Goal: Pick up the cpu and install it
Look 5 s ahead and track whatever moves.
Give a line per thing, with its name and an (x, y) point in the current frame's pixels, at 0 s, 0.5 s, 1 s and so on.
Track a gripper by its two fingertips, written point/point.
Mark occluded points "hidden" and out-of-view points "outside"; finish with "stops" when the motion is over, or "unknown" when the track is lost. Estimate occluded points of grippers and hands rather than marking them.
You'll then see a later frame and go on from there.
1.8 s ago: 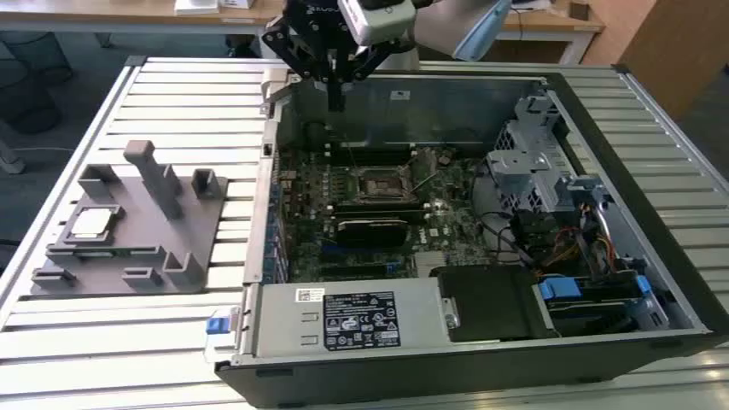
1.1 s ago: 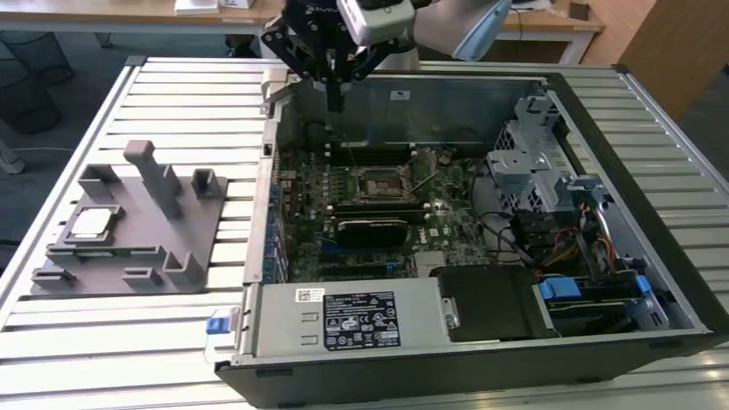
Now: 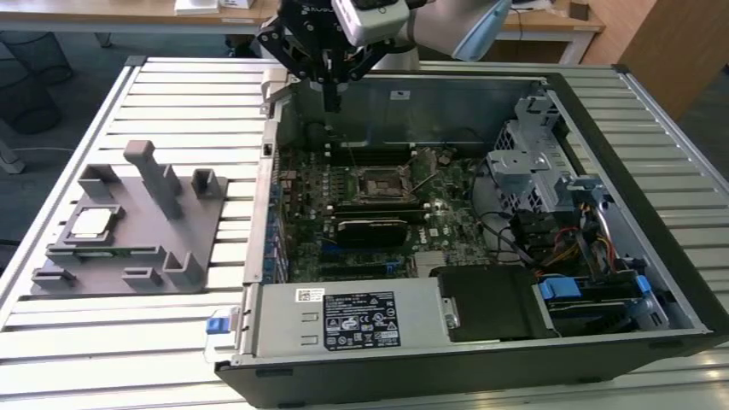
gripper: (333, 125)/(332, 125) (332, 125)/(331, 125) (327, 126)/(327, 126) (325, 126)/(324, 126) (323, 126)/(323, 126) (321, 126)/(321, 126) (317, 127)/(317, 127) (311, 127)/(310, 127) (304, 127)/(304, 127) (296, 128)/(296, 128) (290, 129)/(290, 129)

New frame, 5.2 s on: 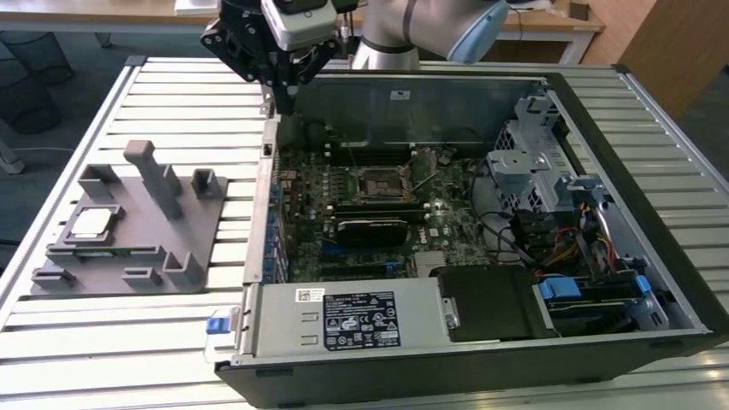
gripper: (289, 129)/(288, 129) (284, 130)/(284, 130) (280, 131)/(280, 131) (275, 132)/(274, 132) (268, 134)/(267, 134) (256, 136)/(255, 136) (240, 137)/(240, 137) (230, 138)/(229, 138) (221, 140)/(220, 140) (212, 141)/(211, 141) (205, 142)/(204, 142)

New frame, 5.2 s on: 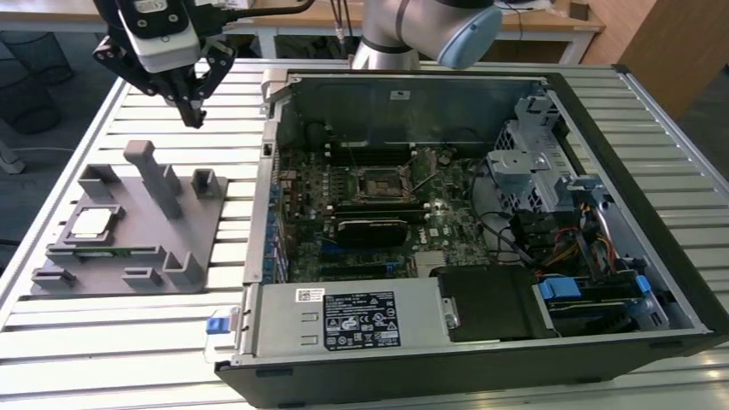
gripper: (203, 143)/(202, 143) (197, 144)/(197, 144) (191, 145)/(191, 145) (185, 147)/(184, 147) (179, 148)/(178, 148) (173, 149)/(172, 149) (167, 150)/(166, 150) (161, 151)/(160, 151) (154, 153)/(154, 153) (147, 154)/(147, 154) (141, 155)/(140, 155)

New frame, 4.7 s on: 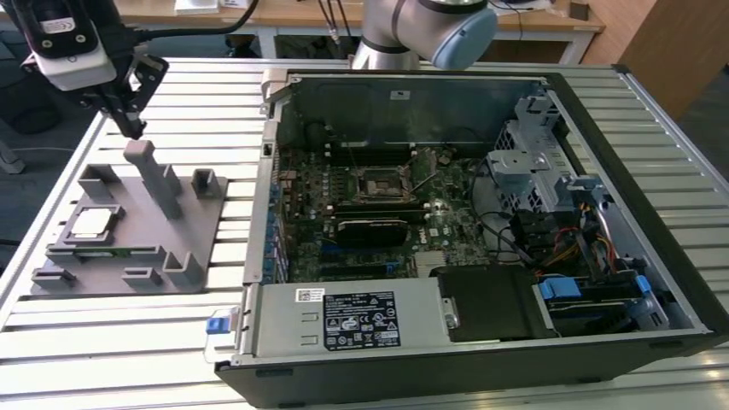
gripper: (145, 154)/(144, 154) (138, 156)/(138, 156) (131, 157)/(131, 157) (125, 158)/(124, 158) (118, 159)/(118, 159) (107, 161)/(106, 161) (94, 163)/(94, 163) (80, 165)/(80, 165) (69, 167)/(68, 167) (58, 169)/(58, 169) (51, 170)/(50, 170)

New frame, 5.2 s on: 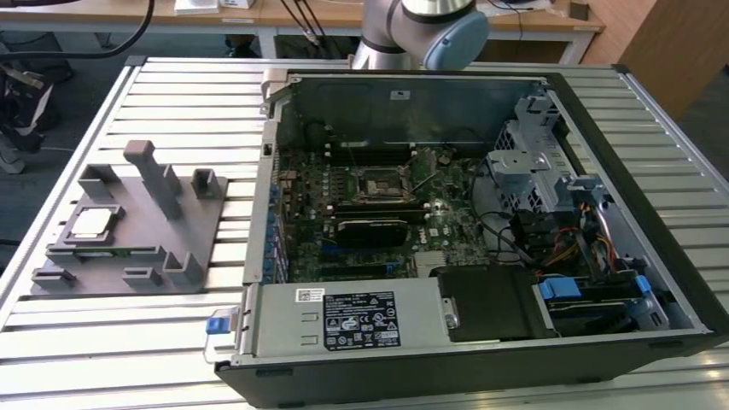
gripper: (47, 170)/(47, 170) (42, 171)/(42, 171) (44, 173)/(43, 173) (46, 176)/(45, 176) (48, 181)/(47, 181) (51, 185)/(45, 184) (62, 186)/(35, 186) (71, 188)/(28, 190) (74, 193)/(33, 194) (77, 196)/(35, 197) (79, 199)/(38, 200)

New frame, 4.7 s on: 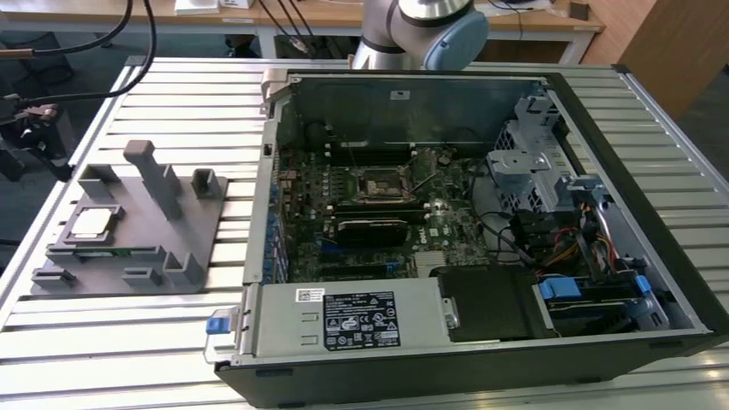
gripper: (77, 196)/(36, 198) (80, 200)/(39, 202) (82, 203)/(42, 204) (86, 206)/(45, 208) (93, 209)/(44, 211) (98, 213)/(49, 216) (102, 217)/(54, 219) (105, 221)/(58, 224) (108, 225)/(62, 227) stops

